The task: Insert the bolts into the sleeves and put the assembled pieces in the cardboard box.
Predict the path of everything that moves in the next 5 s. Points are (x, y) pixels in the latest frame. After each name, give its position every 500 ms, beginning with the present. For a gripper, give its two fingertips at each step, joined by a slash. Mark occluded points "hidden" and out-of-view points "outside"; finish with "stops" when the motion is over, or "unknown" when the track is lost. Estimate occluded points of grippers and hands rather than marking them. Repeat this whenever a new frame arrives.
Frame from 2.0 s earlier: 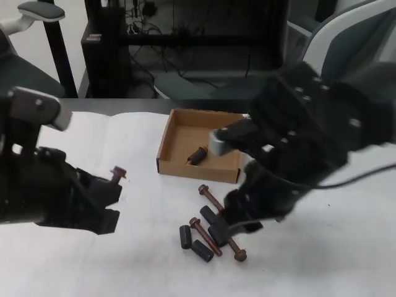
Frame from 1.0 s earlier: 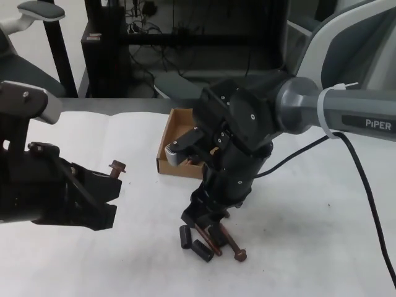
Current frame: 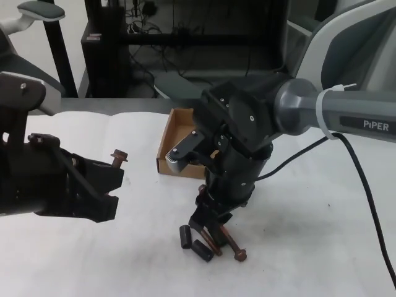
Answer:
copper-colored bolt: (113, 173) (113, 173) (113, 173) (113, 173) (116, 158) (133, 121) (158, 102) (170, 99) (172, 102) (172, 92) (172, 93)
black sleeve: hidden hidden hidden hidden (204, 181) hidden (191, 174) (190, 164) (187, 151) (184, 150) (181, 145)
robot's left gripper: (109, 173)/(116, 176) (109, 173)/(116, 176) (109, 173)/(116, 176) (109, 173)/(116, 176) (111, 160)/(118, 163) (129, 104)/(135, 107) (165, 102)/(170, 103) (169, 82)/(174, 81) (171, 107)/(175, 106) (172, 85)/(177, 84) (172, 89)/(176, 87)
robot's right gripper: (208, 225)/(224, 206) (200, 227)/(217, 209) (200, 226)/(213, 211) (202, 218)/(210, 209) (200, 178)/(209, 170) (191, 166)/(204, 160) (192, 173)/(204, 167) (167, 164)/(178, 159) (179, 145)/(190, 142) (177, 146)/(187, 143) (174, 139)/(184, 136)

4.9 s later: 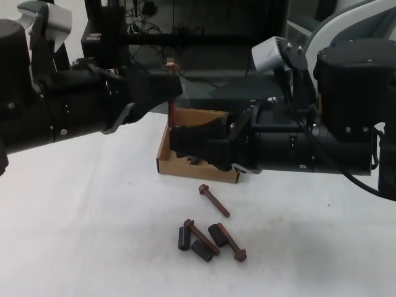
copper-colored bolt: (172, 93) (172, 93) (172, 93) (176, 94) (179, 95) (181, 105) (182, 115) (189, 141) (219, 127) (199, 125) (199, 131)
black sleeve: (182, 144) (180, 147) (179, 143) (180, 140) (181, 137) (182, 137) (184, 137) (188, 132) (218, 121) (199, 118) (199, 128)
robot's left gripper: (172, 89)/(176, 87) (172, 89)/(176, 87) (172, 89)/(176, 87) (182, 90)/(187, 89) (178, 93)/(183, 91) (181, 112)/(186, 111) (181, 112)/(186, 112) (171, 93)/(204, 89) (126, 94)/(155, 85) (91, 139)/(123, 129) (97, 145)/(127, 135)
robot's right gripper: (175, 139)/(185, 137) (171, 141)/(181, 139) (171, 138)/(181, 136) (171, 136)/(181, 134) (175, 131)/(185, 130) (180, 131)/(190, 130) (179, 131)/(190, 130) (183, 127)/(194, 126) (214, 117)/(224, 117) (193, 116)/(204, 117) (192, 126)/(201, 127)

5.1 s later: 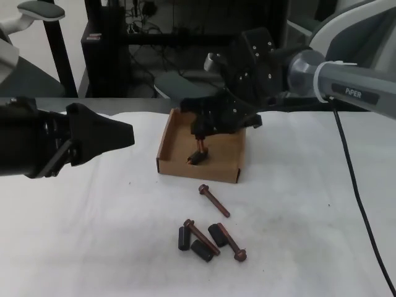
copper-colored bolt: (199, 132) (212, 148) hidden hidden hidden hidden hidden (212, 152) (212, 152) (212, 152) hidden
black sleeve: (199, 130) (211, 144) hidden hidden hidden hidden hidden (211, 147) (211, 147) (211, 147) hidden
robot's left gripper: (97, 145)/(128, 136) (98, 139)/(128, 130) (98, 138)/(128, 129) (99, 134)/(122, 131) (95, 153)/(118, 151) (59, 155)/(85, 164) (56, 193)/(82, 204) (56, 165)/(82, 173) (56, 151)/(82, 158) stops
robot's right gripper: (196, 128)/(206, 130) (207, 141)/(228, 143) (208, 131)/(233, 132) (203, 122)/(227, 119) (197, 167)/(221, 159) (243, 238)/(271, 226) (280, 235)/(308, 224) (269, 230)/(297, 221) (228, 201)/(251, 191) (215, 207)/(232, 193) (208, 197)/(224, 181)

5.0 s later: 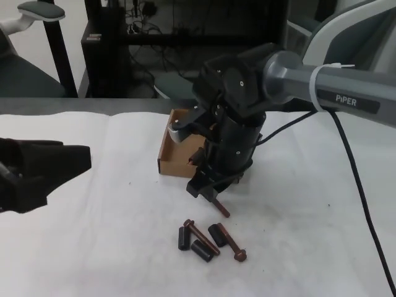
copper-colored bolt: (214, 200) (214, 200) (214, 199) (214, 197) (243, 196) (270, 205) (285, 196) (283, 199) (278, 204) stops
robot's left gripper: (56, 151)/(82, 158) (56, 151)/(82, 157) (56, 151)/(82, 157) (56, 154)/(82, 161) (45, 176)/(73, 181) (86, 204)/(114, 208) (140, 245)/(170, 243) (151, 226)/(180, 220) (164, 228)/(192, 222) (165, 241)/(192, 236) (170, 238)/(196, 236)
robot's right gripper: (208, 197)/(224, 181) (207, 206)/(223, 191) (209, 200)/(214, 194) (207, 196)/(212, 192) (232, 191)/(238, 187) (258, 199)/(265, 196) (279, 183)/(286, 181) (274, 188)/(280, 186) (269, 193)/(275, 190) (268, 193)/(275, 191) (267, 189)/(273, 186)

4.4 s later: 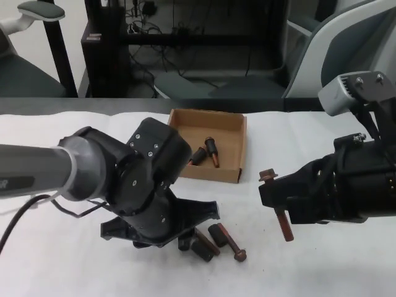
copper-colored bolt: (278, 205) (278, 203) (277, 201) (276, 199) (274, 197) (272, 194) (270, 190) (266, 183) (235, 151) (210, 124) (205, 120)
black sleeve: (184, 238) (184, 238) (184, 238) (184, 238) hidden hidden hidden (173, 219) (184, 217) (176, 189) (175, 176)
robot's left gripper: (164, 240)/(191, 236) (169, 238)/(196, 235) (170, 232)/(197, 232) (175, 247)/(191, 247) (178, 242)/(194, 243) (181, 245)/(196, 246) (185, 237)/(198, 239) (171, 212)/(184, 216) (180, 219)/(193, 225) (166, 179)/(177, 184) (170, 181)/(180, 187)
robot's right gripper: (268, 193)/(275, 191) (267, 189)/(273, 186) (267, 189)/(273, 186) (267, 189)/(273, 186) (266, 186)/(272, 184) (263, 179)/(269, 176) (261, 181)/(267, 178) (261, 181)/(267, 178) (229, 132)/(234, 134) (205, 106)/(210, 110) (203, 106)/(209, 110)

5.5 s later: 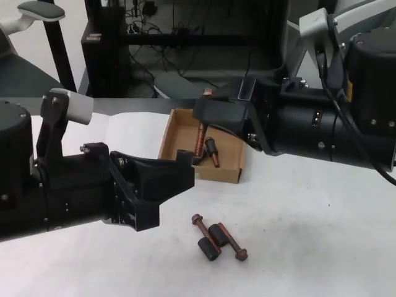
copper-colored bolt: (203, 123) (201, 119) (198, 122) (195, 121) (191, 123) (187, 125) (184, 127) (185, 131) (191, 137) (190, 140) (189, 142)
black sleeve: (184, 165) (185, 174) (186, 174) (186, 174) (186, 174) (184, 174) (183, 173) (183, 174) (186, 176) (187, 179) (187, 182)
robot's left gripper: (178, 172)/(189, 178) (179, 179)/(190, 185) (180, 181)/(191, 186) (180, 181)/(191, 186) (180, 181)/(191, 186) (180, 181)/(190, 187) (177, 179)/(188, 184) (177, 177)/(188, 182) (179, 179)/(190, 185) (179, 179)/(190, 185) (181, 182)/(191, 188)
robot's right gripper: (201, 108)/(206, 112) (199, 105)/(204, 109) (195, 115)/(200, 118) (193, 105)/(198, 107) (188, 110)/(193, 112) (179, 115)/(184, 117) (178, 115)/(184, 116) (173, 123)/(179, 123) (186, 128)/(192, 128) (186, 129)/(191, 128) (183, 134)/(189, 134)

